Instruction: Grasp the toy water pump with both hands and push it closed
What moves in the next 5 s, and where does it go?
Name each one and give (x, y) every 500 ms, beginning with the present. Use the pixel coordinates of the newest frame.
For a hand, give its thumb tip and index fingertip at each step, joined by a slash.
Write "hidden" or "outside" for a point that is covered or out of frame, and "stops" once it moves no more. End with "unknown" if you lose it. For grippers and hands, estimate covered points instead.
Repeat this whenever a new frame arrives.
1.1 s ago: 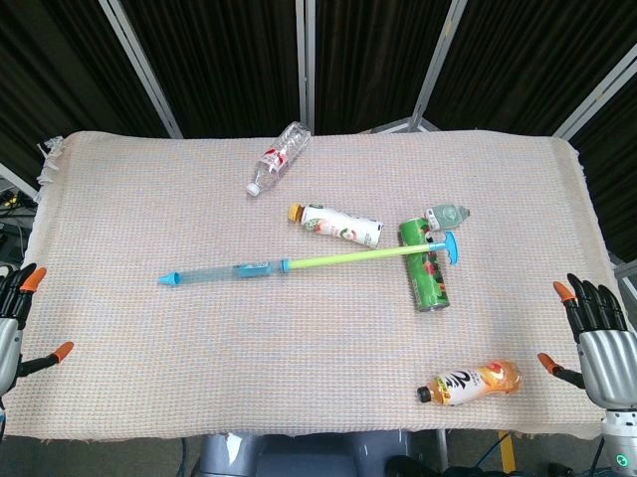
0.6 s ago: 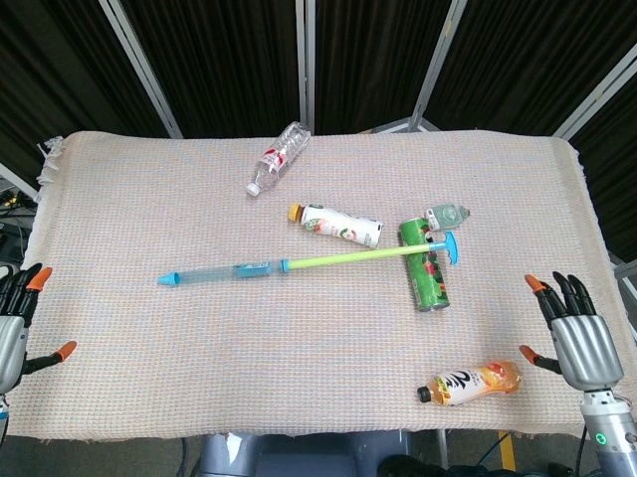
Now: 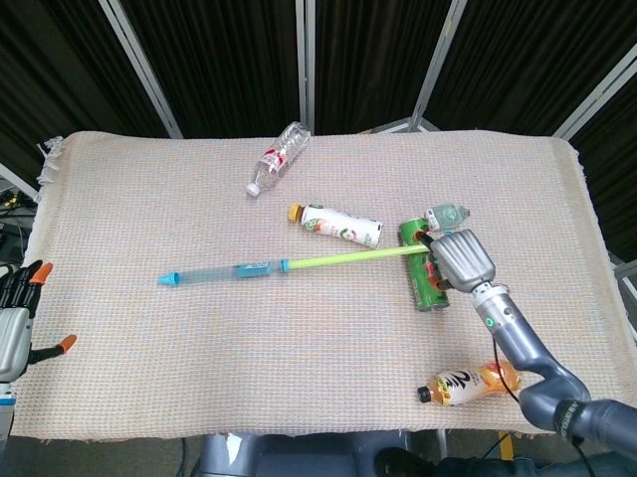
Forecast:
left robot hand: (75, 337)/(52, 264) (74, 336)/(49, 263) (76, 335)/(53, 262) (74, 334)/(48, 261) (78, 330)/(55, 258) (103, 311)/(92, 244) (147, 298)/(155, 250) (183, 287)/(190, 257) (203, 287)/(211, 261) (207, 282)/(214, 266) (206, 278)/(214, 262)
right robot hand: (431, 279)/(418, 236) (421, 262)/(414, 241) (427, 264)/(424, 244) (429, 264)/(428, 244) (430, 263)/(429, 245) (429, 263)/(427, 246) (432, 262)/(431, 244) (435, 259)/(434, 242) (439, 256)/(437, 239) (444, 253)/(440, 236) (444, 253)/(440, 236)

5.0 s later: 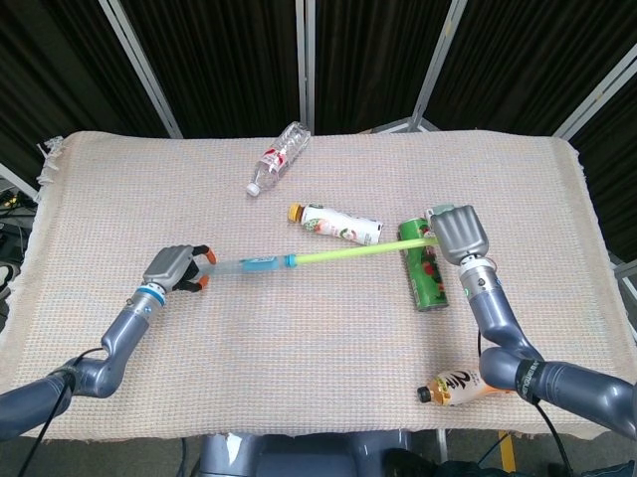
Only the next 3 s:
blue and green toy water pump: (315, 257) (323, 254) (322, 256) (316, 258) (311, 271) (308, 289) (308, 289)
left robot hand: (206, 278)/(214, 262) (224, 273)/(232, 258) (241, 271)/(248, 255) (254, 271)/(261, 256) (255, 272)/(260, 262) (222, 271)/(222, 243) (190, 267)/(185, 206)
right robot hand: (444, 253)/(440, 236) (419, 258)/(414, 241) (390, 265)/(382, 248) (367, 269)/(360, 250) (364, 272)/(350, 236) (409, 272)/(386, 208) (458, 269)/(439, 201)

